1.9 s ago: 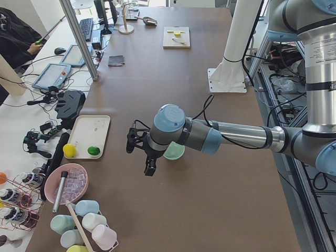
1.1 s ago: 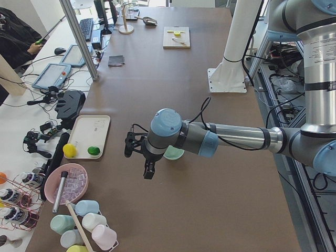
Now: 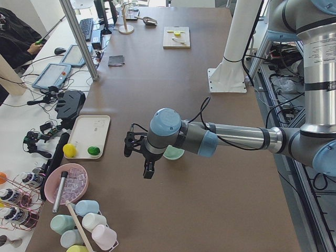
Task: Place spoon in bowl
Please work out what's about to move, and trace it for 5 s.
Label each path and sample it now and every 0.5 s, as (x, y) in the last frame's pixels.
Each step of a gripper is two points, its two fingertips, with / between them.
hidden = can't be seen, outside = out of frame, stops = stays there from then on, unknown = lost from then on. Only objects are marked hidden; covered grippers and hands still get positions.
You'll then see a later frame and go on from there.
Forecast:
robot's left gripper: (145, 174)/(148, 155) (145, 175)/(148, 155) (145, 175)/(148, 155) (145, 175)/(147, 155) (145, 174)/(147, 154) (145, 172)/(148, 152) (146, 162)/(150, 144) (149, 163)/(154, 146) (154, 174)/(159, 158) (162, 165)/(166, 150) (166, 164)/(170, 149)
robot's right gripper: (170, 5)/(171, 1) (170, 5)/(171, 2) (170, 5)/(171, 2) (170, 5)/(171, 2) (170, 5)/(171, 2) (169, 4)/(170, 1) (166, 5)/(166, 2) (166, 8)/(166, 4) stops

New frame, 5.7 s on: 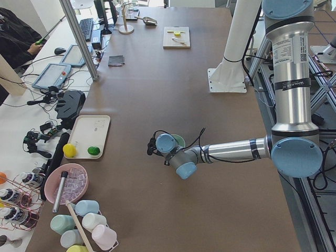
light green bowl: (173, 145) hidden hidden hidden (163, 76) stops
robot's left gripper: (170, 157)/(171, 154) (166, 139)/(166, 138) (156, 107)/(156, 107) (156, 89)/(156, 89) (162, 83)/(162, 82) (165, 86)/(165, 85) (165, 87)/(164, 81) (156, 86)/(157, 76) (147, 98)/(150, 87) (145, 100)/(147, 89) (146, 102)/(148, 91)
robot's right gripper: (166, 9)/(166, 6) (165, 10)/(166, 7) (165, 11)/(166, 9) (165, 16)/(166, 12) (164, 20)/(167, 16) (164, 20)/(167, 17) (165, 21)/(167, 17) (165, 22)/(168, 18) (167, 27)/(171, 23) (170, 30)/(174, 26) (172, 34)/(176, 30)

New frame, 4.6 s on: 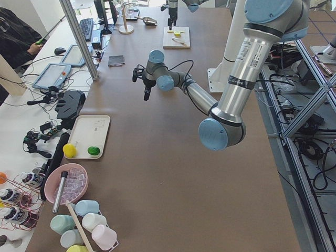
white spoon: (179, 40) (179, 40) (179, 40) (179, 40) (179, 40) (179, 40) (179, 40) (179, 39) (179, 38) (174, 38) (165, 41)
robot's right gripper: (171, 31)/(175, 27) (172, 36)/(177, 31) (174, 40)/(178, 35) (174, 42)/(178, 37) (172, 43)/(177, 39) (172, 43)/(176, 40) (173, 43)/(177, 39) (175, 41)/(177, 39) (176, 40)/(177, 39) (172, 36)/(172, 35) (162, 37)/(163, 36)

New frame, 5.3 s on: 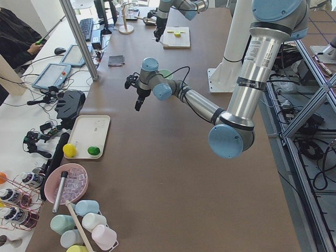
white spoon: (161, 43) (160, 54) (160, 65) (160, 69) (160, 73) (161, 76) stops
robot's left gripper: (138, 110)/(143, 100) (134, 121)/(141, 110) (134, 123)/(141, 112) (134, 124)/(140, 113) (134, 125)/(141, 114) (133, 127)/(140, 116) (131, 125)/(138, 114) (124, 141)/(133, 128) (128, 166)/(136, 149) (135, 175)/(143, 158) (136, 178)/(143, 160)
robot's right gripper: (157, 42)/(158, 41) (154, 54)/(155, 53) (155, 63)/(156, 62) (156, 67)/(157, 66) (158, 71)/(158, 70) (156, 73)/(158, 70) (154, 62)/(157, 56) (159, 41)/(159, 35) (162, 26)/(162, 21) (167, 16)/(167, 11) (167, 8)/(168, 4)

